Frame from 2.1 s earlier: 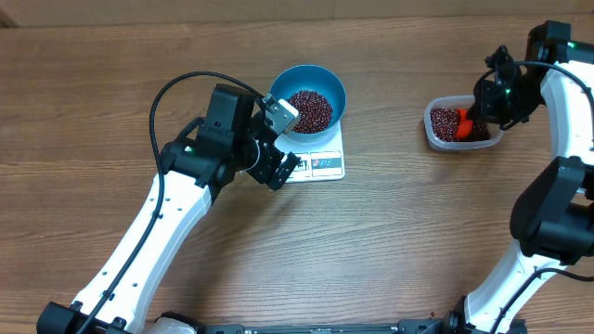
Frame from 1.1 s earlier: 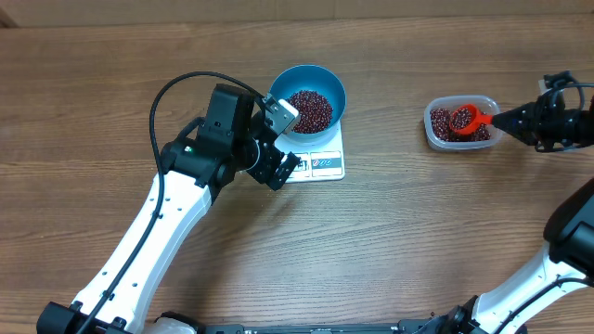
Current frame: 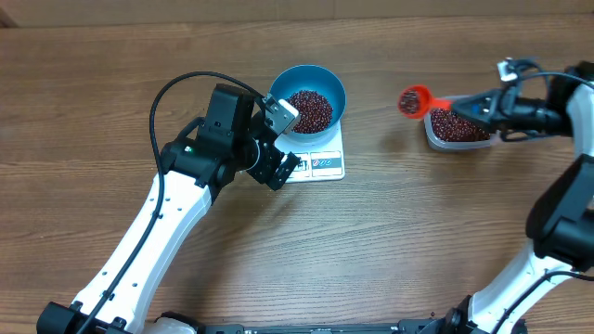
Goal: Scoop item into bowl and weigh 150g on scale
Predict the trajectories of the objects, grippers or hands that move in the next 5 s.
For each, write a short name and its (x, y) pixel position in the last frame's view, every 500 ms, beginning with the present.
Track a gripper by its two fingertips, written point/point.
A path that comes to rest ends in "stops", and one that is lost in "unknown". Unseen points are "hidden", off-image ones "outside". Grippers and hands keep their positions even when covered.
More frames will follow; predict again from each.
orange measuring scoop: (420, 102) (352, 94) (328, 85) hidden (328, 74) (397, 70) (452, 80) (468, 103) (471, 118) (457, 122) (457, 121)
robot's right gripper: (448, 108)/(448, 108) (381, 95)/(381, 95) (342, 92)/(342, 92) (341, 80)/(341, 80) (337, 79)/(337, 79) (407, 63)/(407, 63) (511, 87)/(512, 87) (496, 114)/(496, 114) (489, 117)/(489, 117) (468, 122)/(468, 122) (461, 120)/(462, 120)

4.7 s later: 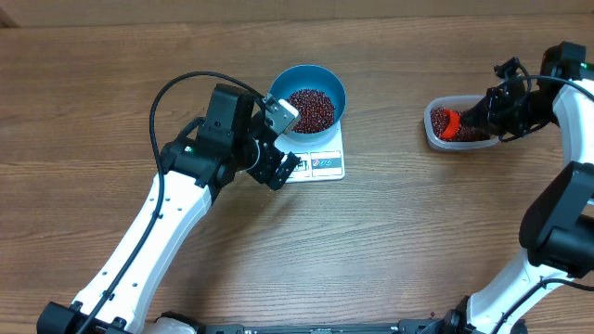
orange measuring scoop: (451, 123) (461, 120) (471, 117) (464, 105) (420, 90) (362, 83) (330, 93) (333, 81) (326, 84) (321, 85) (320, 85)
robot's right gripper: (462, 121)/(462, 121) (474, 119)/(474, 119) (498, 122)/(498, 123) (494, 117)/(494, 117) (456, 98)/(456, 98) (394, 90)/(394, 90) (358, 92)/(358, 92) (349, 79)/(349, 79) (337, 84)/(337, 84) (332, 86)/(332, 86) (333, 87)/(333, 87)

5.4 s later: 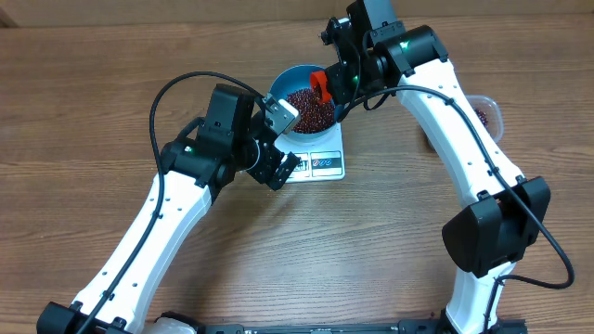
orange measuring scoop: (320, 85) (321, 87) (322, 87) (325, 85) (324, 80) (322, 77) (324, 72) (327, 71) (380, 70) (480, 74) (480, 121)
robot's right gripper: (333, 87)/(333, 87) (333, 89)/(333, 89) (334, 89)/(334, 89) (338, 88)/(339, 88) (339, 82)/(339, 82) (335, 85)/(335, 85) (336, 82)/(336, 82) (331, 85)/(331, 85) (387, 64)/(388, 64) (502, 81)/(502, 81) (494, 118)/(494, 118)

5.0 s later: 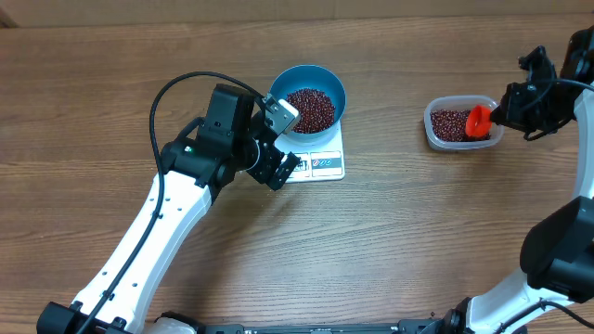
orange measuring scoop: (480, 121) (461, 125) (456, 123) (470, 118) (453, 108) (396, 101) (340, 94) (325, 82) (324, 82) (325, 81) (327, 79)
robot's right gripper: (494, 118)/(494, 118) (474, 123)/(474, 123) (462, 121)/(462, 121) (506, 129)/(506, 129) (485, 112)/(485, 112) (408, 95)/(408, 95) (355, 92)/(355, 92) (338, 80)/(338, 80) stops

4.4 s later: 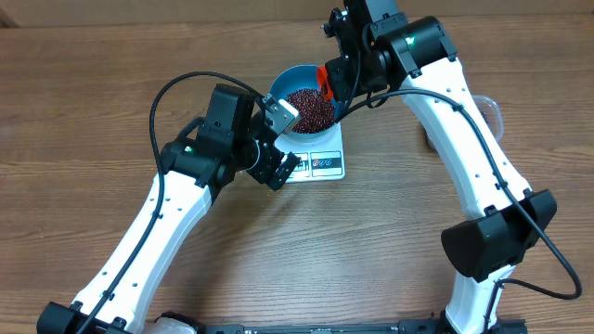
orange measuring scoop: (325, 82) (327, 79) (329, 77) (331, 77) (333, 78) (326, 82) (318, 87) (318, 83) (319, 78) (319, 76) (339, 75)
robot's right gripper: (338, 83)/(338, 83) (338, 83)/(338, 83) (343, 79)/(343, 79) (338, 82)/(338, 82) (354, 76)/(354, 76) (351, 77)/(351, 77) (335, 88)/(335, 88) stops

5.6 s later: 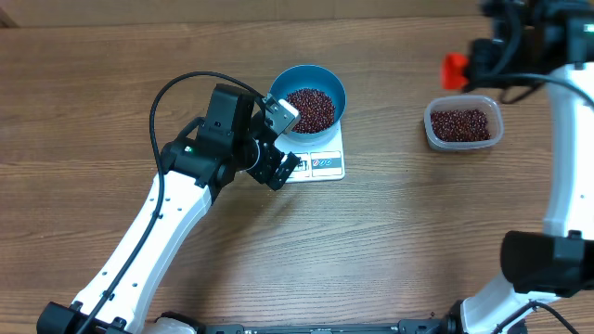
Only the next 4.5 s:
orange measuring scoop: (456, 71) (476, 112) (459, 122) (452, 121) (449, 120) (451, 118) (453, 116) (460, 105) (395, 89) (351, 80)
robot's right gripper: (473, 74)/(473, 74) (490, 110)/(490, 110) (473, 121)/(473, 121) (459, 119)/(459, 119) (460, 120)/(460, 120) (452, 123)/(452, 123) (464, 118)/(464, 118) (485, 108)/(485, 109) (422, 87)/(422, 87) (361, 85)/(362, 84)

